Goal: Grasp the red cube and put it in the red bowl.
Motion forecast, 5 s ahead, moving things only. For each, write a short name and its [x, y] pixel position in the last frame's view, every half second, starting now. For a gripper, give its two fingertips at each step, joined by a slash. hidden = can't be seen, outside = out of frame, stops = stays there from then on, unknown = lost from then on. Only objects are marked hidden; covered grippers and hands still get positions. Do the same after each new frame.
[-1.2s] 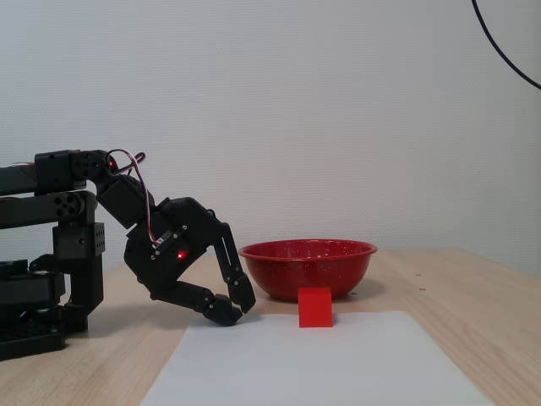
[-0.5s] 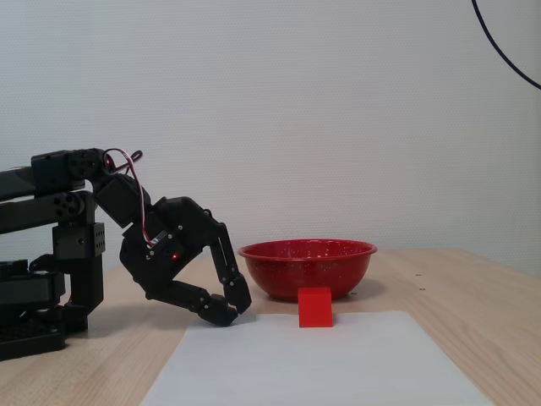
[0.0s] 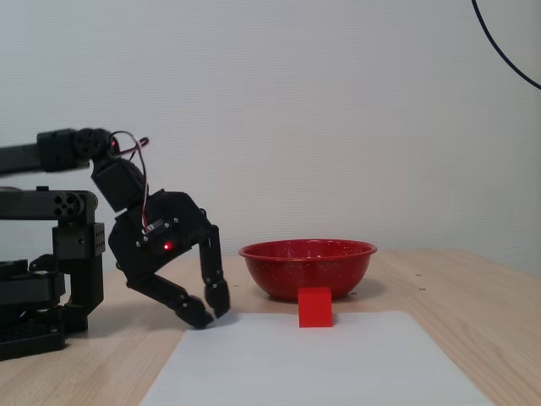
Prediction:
black robot gripper: [209, 324]/[219, 317] [207, 298]/[220, 293] [234, 260]/[248, 256] [238, 268]/[282, 259] [243, 277]/[317, 262] [258, 286]/[350, 269] [268, 296]/[360, 282] [271, 304]/[362, 293] [273, 306]/[359, 296] [276, 308]/[357, 300] [280, 315]/[350, 310]

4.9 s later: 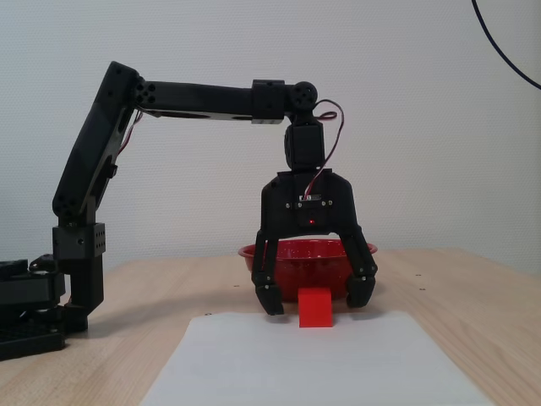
red cube: [315, 307] [314, 308] [322, 270] [322, 235] [314, 213] hidden hidden hidden hidden hidden hidden
black robot gripper: [277, 314]/[353, 307] [292, 322]/[336, 321] [300, 285]/[346, 281] [302, 251]/[345, 243] [298, 230]/[334, 217] [281, 239]/[325, 224] [290, 234]/[317, 224] [300, 214]/[313, 209] [303, 195]/[312, 190] [290, 201]/[301, 194] [271, 232]/[282, 223]

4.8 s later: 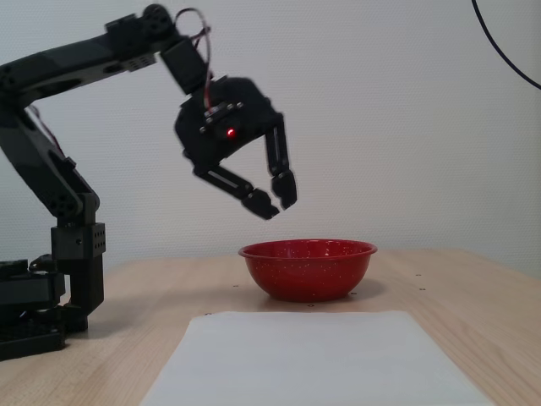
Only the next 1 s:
black robot gripper: [274, 216]/[286, 208] [267, 255]/[278, 247] [261, 295]/[270, 285]

